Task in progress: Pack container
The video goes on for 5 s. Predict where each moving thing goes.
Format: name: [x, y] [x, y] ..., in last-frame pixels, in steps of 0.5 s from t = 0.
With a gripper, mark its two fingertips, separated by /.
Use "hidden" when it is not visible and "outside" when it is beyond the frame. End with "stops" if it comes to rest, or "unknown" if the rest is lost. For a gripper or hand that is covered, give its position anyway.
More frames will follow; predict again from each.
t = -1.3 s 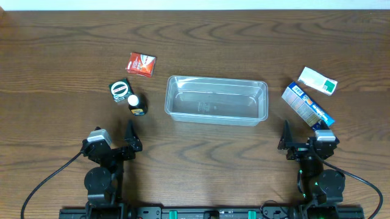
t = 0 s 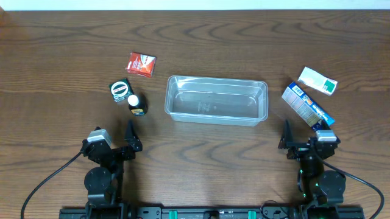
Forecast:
blue Kool Fever box: [308, 106] [308, 106] [308, 106] [308, 106] [308, 106] [308, 106] [308, 106] [290, 88] [272, 70] [253, 52] [238, 75]
robot's right gripper: [287, 120]/[321, 120] [287, 120]/[322, 119] [298, 95]/[338, 91] [289, 95]/[321, 85] [298, 104]/[325, 97] [300, 109]/[318, 105] [304, 106]/[314, 104] [308, 107]/[308, 107] [323, 81]/[323, 81] [256, 55]/[256, 55] [241, 78]/[241, 78]

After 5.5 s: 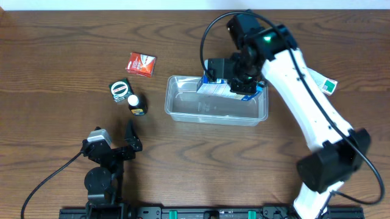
blue Kool Fever box: [230, 89] [231, 90] [232, 92] [231, 97] [230, 103] stops
robot's right gripper: [232, 86]/[232, 86] [233, 92]/[233, 92] [234, 91]/[234, 84] [234, 105]/[234, 99] [222, 92]/[225, 86] [282, 38]/[311, 28] [311, 58]/[339, 63] [316, 68]/[343, 77] [310, 68]/[336, 58] [304, 86]/[324, 72] [310, 87]/[322, 81]

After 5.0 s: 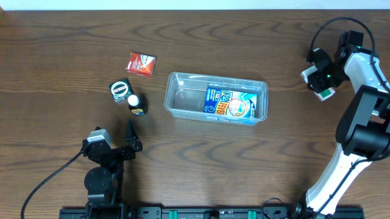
white and green box: [318, 83] [317, 86] [309, 62] [269, 79] [260, 84] stops
robot's right gripper: [310, 87]/[322, 81] [310, 86]/[320, 86] [308, 63]/[320, 61] [246, 71]/[253, 58] [261, 57]/[277, 44] [264, 70]/[286, 69] [266, 76]/[289, 86] [255, 70]/[272, 86] [256, 70]/[271, 87] stops

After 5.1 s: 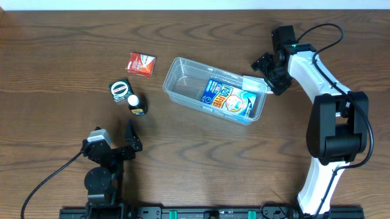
white and green box: [260, 84] [262, 84] [269, 84] [276, 80] [268, 58] [253, 62] [235, 86] [232, 92] [229, 97] stops
robot's right gripper: [256, 71]/[271, 89] [258, 75]/[270, 90] [274, 78]/[280, 84] [281, 73]/[282, 74] [288, 32]/[288, 32] [237, 73]/[237, 73] [234, 86]/[234, 86] [231, 106]/[234, 80] [221, 103]/[238, 85] [231, 108]/[244, 104] [244, 97]/[258, 93]

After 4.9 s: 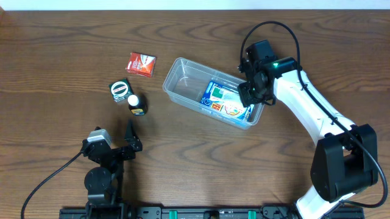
blue Kool Fever box: [228, 102] [234, 96] [239, 92] [240, 91] [240, 92] [240, 93] [239, 95] stops
white and green box: [229, 97] [235, 92] [240, 89] [241, 88] [241, 89] [241, 90] stops
clear plastic container: [215, 94] [221, 88] [226, 86] [228, 86] [228, 87] [227, 89] [227, 91] stops
robot's left gripper: [100, 129]/[129, 121] [100, 129]/[129, 121] [100, 129]/[129, 121] [100, 129]/[129, 121] [100, 129]/[129, 121] [100, 129]/[129, 121] [100, 129]/[129, 121] [100, 128]/[130, 122] [99, 127]/[130, 121] [108, 120]/[140, 120] [99, 74]/[134, 72]
robot's right gripper: [242, 100]/[256, 96] [249, 87]/[263, 81] [261, 74]/[276, 66] [239, 78]/[250, 70] [217, 92]/[225, 84] [212, 102]/[220, 94] [212, 94]/[224, 82] [276, 50]/[304, 48] [303, 58]/[331, 63] stops

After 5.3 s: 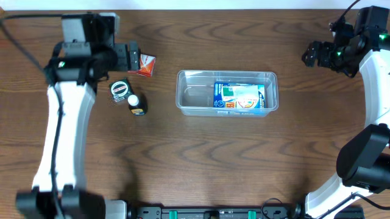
small red box: [141, 64] [141, 64] [141, 64] hidden hidden hidden [142, 34] [185, 57] [202, 73] [205, 83] [209, 92]
robot's left gripper: [107, 52]/[139, 51] [117, 47]/[145, 47] [128, 57]/[153, 61] [127, 63]/[152, 68] [131, 66]/[155, 71] [130, 65]/[152, 68] [127, 36]/[154, 39] [171, 54]/[191, 72] [189, 63]/[202, 87] [198, 76]/[205, 100] [201, 78]/[204, 101]

